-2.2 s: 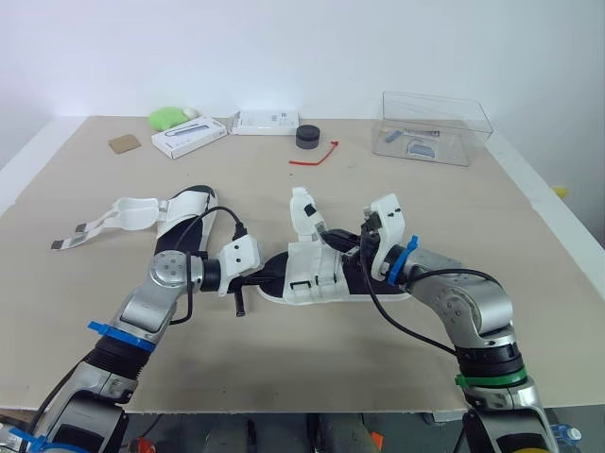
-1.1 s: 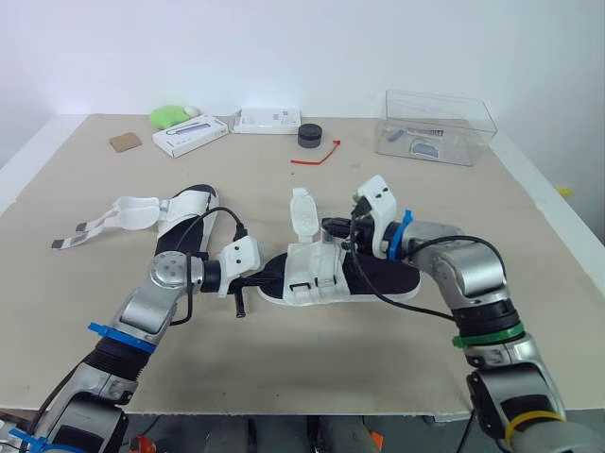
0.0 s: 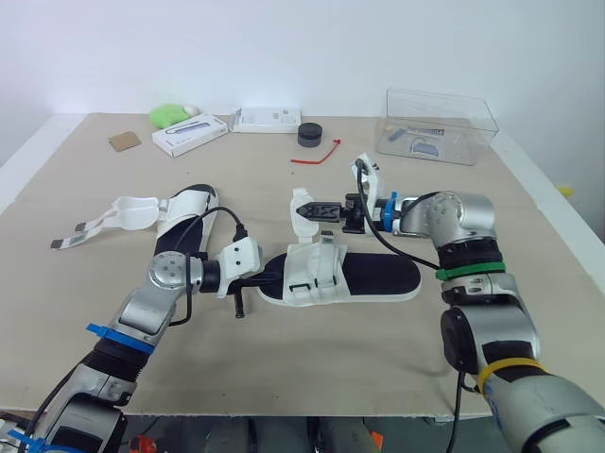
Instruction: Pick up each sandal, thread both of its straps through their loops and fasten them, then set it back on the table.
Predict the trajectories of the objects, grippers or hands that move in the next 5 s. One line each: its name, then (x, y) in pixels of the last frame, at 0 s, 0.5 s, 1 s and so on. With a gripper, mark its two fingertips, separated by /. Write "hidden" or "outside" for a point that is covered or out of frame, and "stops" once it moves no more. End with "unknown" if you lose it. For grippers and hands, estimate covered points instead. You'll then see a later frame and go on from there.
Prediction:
white and black sandal: (331, 269) (330, 270) (330, 269) (330, 267) (332, 271) (336, 282) (338, 289) (338, 291) (337, 292) (337, 290) (335, 285)
right gripper: (296, 210)/(299, 212) (268, 186)/(275, 192) (269, 179)/(281, 189) (276, 179)/(282, 183) (267, 212)/(273, 206) (268, 264)/(271, 263) (278, 285)/(282, 288) (288, 275)/(297, 292) (299, 265)/(309, 307) (314, 282)/(313, 327) (318, 311)/(316, 348)

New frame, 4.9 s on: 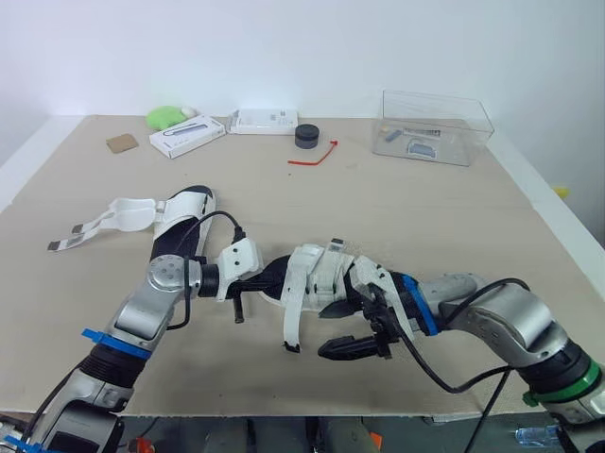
white and black sandal: (337, 288) (330, 275) (332, 275) (332, 274) (332, 274) (333, 273) (334, 270) (335, 268) stops
right gripper: (319, 314)/(318, 352) (317, 300)/(311, 331) (304, 321)/(293, 349) (296, 325)/(288, 345) (287, 329)/(282, 340) (280, 326)/(278, 330) (281, 293)/(278, 296) (282, 260)/(278, 263) (289, 256)/(286, 258) (290, 249)/(287, 252) (295, 255)/(292, 258)

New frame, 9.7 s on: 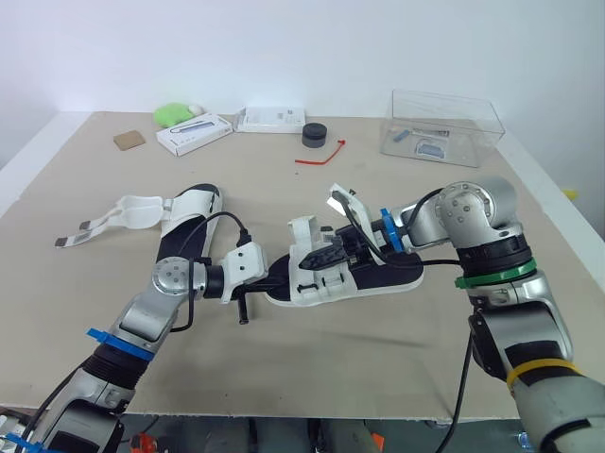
right gripper: (301, 263)/(298, 266) (301, 256)/(298, 259) (290, 272)/(287, 275) (294, 275)/(291, 277) (297, 267)/(294, 270) (298, 268)/(295, 271) (298, 268)/(295, 271) (299, 269)/(297, 272) (298, 270)/(295, 272) (302, 270)/(299, 273) (307, 272)/(304, 274)

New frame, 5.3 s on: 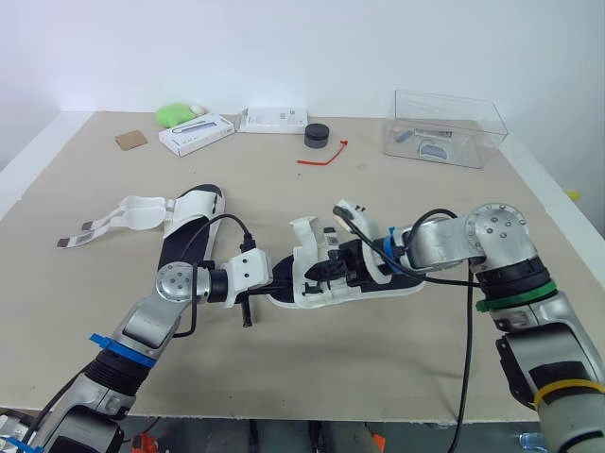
right gripper: (307, 273)/(304, 276) (302, 281)/(300, 284) (294, 259)/(290, 265) (295, 252)/(291, 257) (301, 269)/(298, 273) (299, 272)/(296, 276) (294, 253)/(288, 260) (310, 258)/(299, 273) (321, 267)/(309, 290) (309, 292)/(319, 317) (295, 299)/(317, 322)

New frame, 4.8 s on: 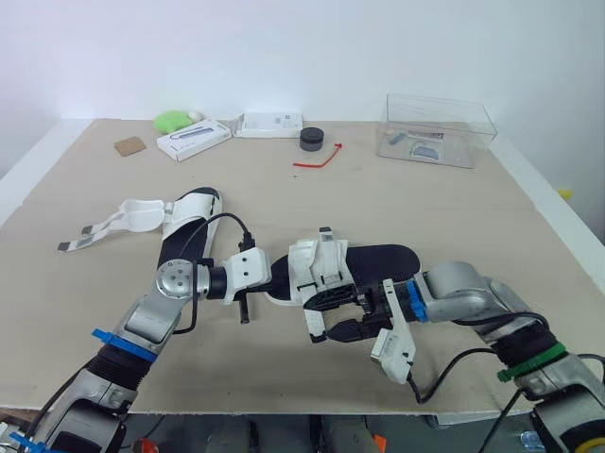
right gripper: (302, 307)/(325, 334) (302, 300)/(326, 320) (298, 298)/(319, 312) (297, 307)/(308, 313) (295, 305)/(300, 310) (291, 273)/(295, 275) (291, 246)/(294, 242) (289, 233)/(300, 218) (287, 227)/(298, 211) (290, 237)/(294, 233) (349, 250)/(359, 225)

